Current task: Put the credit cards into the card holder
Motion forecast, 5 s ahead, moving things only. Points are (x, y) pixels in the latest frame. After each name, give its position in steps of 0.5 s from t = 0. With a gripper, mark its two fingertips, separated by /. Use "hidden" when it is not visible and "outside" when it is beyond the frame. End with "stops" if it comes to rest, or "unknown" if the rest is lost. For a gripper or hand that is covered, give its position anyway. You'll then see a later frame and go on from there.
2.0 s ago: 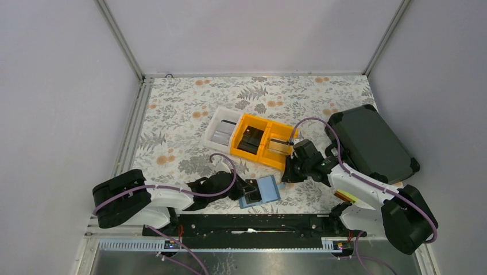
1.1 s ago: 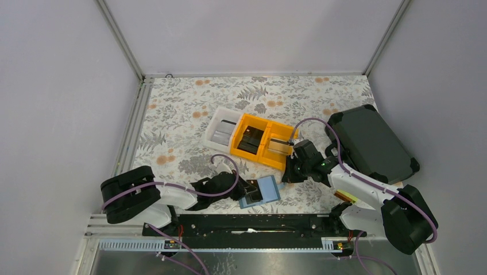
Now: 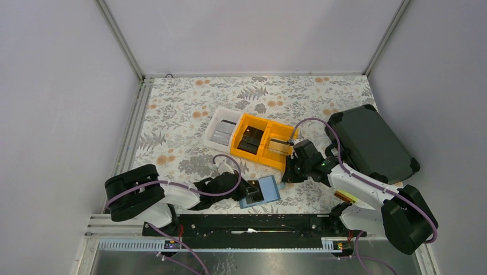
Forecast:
robot's left gripper: (257, 189)/(257, 189) (259, 189)/(260, 189) (261, 190)/(262, 189) (257, 191)/(264, 187) (252, 191)/(261, 187) (249, 192)/(258, 188) (258, 190)/(267, 188) (255, 192)/(265, 190) (258, 194)/(266, 192) (255, 196)/(264, 193) (264, 192)/(272, 191)

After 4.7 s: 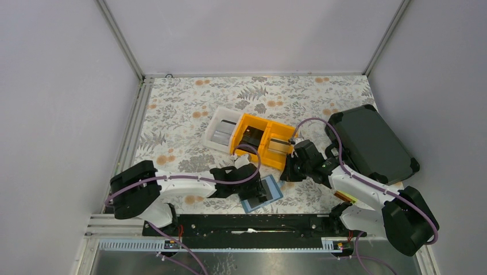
robot's left gripper: (257, 195)/(265, 193) (266, 191)/(274, 190) (256, 193)/(268, 191) (259, 194)/(272, 190) (262, 190)/(275, 187) (253, 178)/(269, 174) (220, 164)/(236, 156) (221, 136)/(237, 132) (227, 130)/(240, 131) stops
robot's right gripper: (281, 178)/(281, 178) (281, 178)/(281, 178) (281, 178)/(281, 178) (281, 178)/(281, 178) (281, 178)/(281, 178) (278, 175)/(284, 175) (269, 147)/(280, 142) (272, 148)/(283, 139) stops

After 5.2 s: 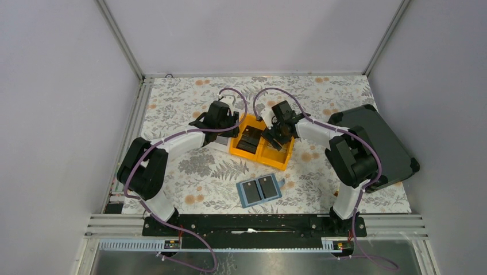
gold credit card: (277, 144) (276, 144) (276, 143) (275, 143) (275, 143) (274, 142) (273, 141) (273, 141) (272, 141) (272, 140) (271, 136)
robot's left gripper: (228, 129)/(238, 130) (228, 129)/(238, 130) (228, 129)/(237, 130) (231, 129)/(236, 130) (230, 129)/(235, 130) (230, 129)/(235, 130) (229, 128)/(234, 129) (228, 128)/(233, 129) (228, 128)/(233, 129) (222, 121)/(237, 124) (235, 124)/(248, 125)
robot's right gripper: (275, 147)/(284, 136) (278, 143)/(285, 134) (278, 143)/(286, 133) (279, 140)/(285, 132) (275, 145)/(282, 135) (277, 141)/(284, 133) (279, 138)/(284, 131) (279, 133)/(283, 128) (279, 132)/(279, 132) (279, 127)/(279, 127) (280, 136)/(280, 136)

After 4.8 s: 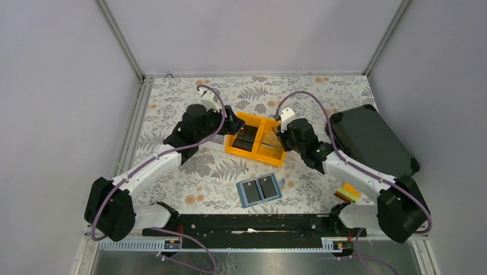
gold credit card: (272, 138) (271, 131) (269, 125) (266, 129) (263, 132) (261, 133) stops
robot's left gripper: (230, 120)/(244, 121) (251, 128)/(261, 130) (258, 127)/(266, 130) (262, 129)/(265, 131) (262, 137)/(262, 138) (261, 134)/(261, 134) stops
robot's right gripper: (281, 136)/(281, 136) (275, 132)/(275, 132) (275, 127)/(275, 127) (271, 131)/(271, 131) (266, 138)/(270, 134) (266, 142)/(270, 137) stops

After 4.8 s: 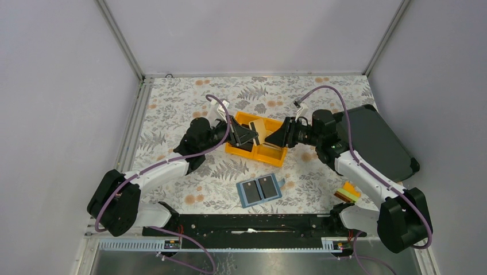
gold credit card: (259, 132) (259, 132) (259, 132) (259, 132) (259, 131) (259, 131) (259, 131) (261, 131) (269, 130) (272, 129) (274, 129)
robot's left gripper: (258, 133)/(258, 133) (257, 132)/(258, 132) (257, 133)/(258, 133) (258, 133)/(258, 133) (258, 133)/(259, 133) (258, 133)/(259, 133) (259, 131)/(259, 131) (260, 132)/(261, 132) (267, 130)/(268, 131) (264, 129)/(272, 130) (261, 127)/(272, 128)
robot's right gripper: (265, 139)/(268, 139) (265, 139)/(268, 138) (266, 139)/(268, 139) (267, 140)/(269, 140) (266, 139)/(266, 139) (267, 141)/(267, 141) (267, 138)/(267, 138) (268, 140)/(268, 140) (275, 139)/(275, 139) (278, 136)/(278, 136) (280, 137)/(280, 137)

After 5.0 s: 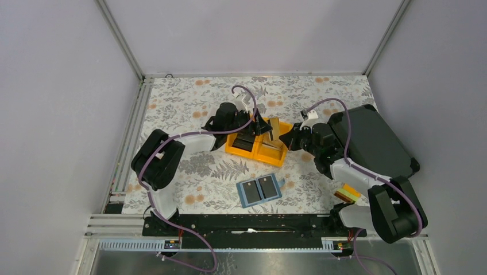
gold credit card: (274, 129) (271, 127) (267, 128) (265, 133) (265, 135) (265, 137) (266, 140) (266, 140) (267, 136) stops
robot's left gripper: (261, 126)/(272, 127) (259, 122)/(268, 122) (264, 126)/(265, 126) (263, 133)/(263, 133) (263, 135)/(263, 135) (264, 137)/(264, 137) (265, 138)/(265, 139) (265, 138)/(266, 138) (264, 135)/(264, 135) stops
robot's right gripper: (280, 137)/(280, 137) (278, 135)/(278, 135) (274, 135)/(274, 135) (276, 132)/(280, 130) (274, 128)/(276, 127) (274, 128)/(274, 128) (273, 127)/(274, 127) (274, 127)/(274, 127) (277, 125)/(277, 125) stops

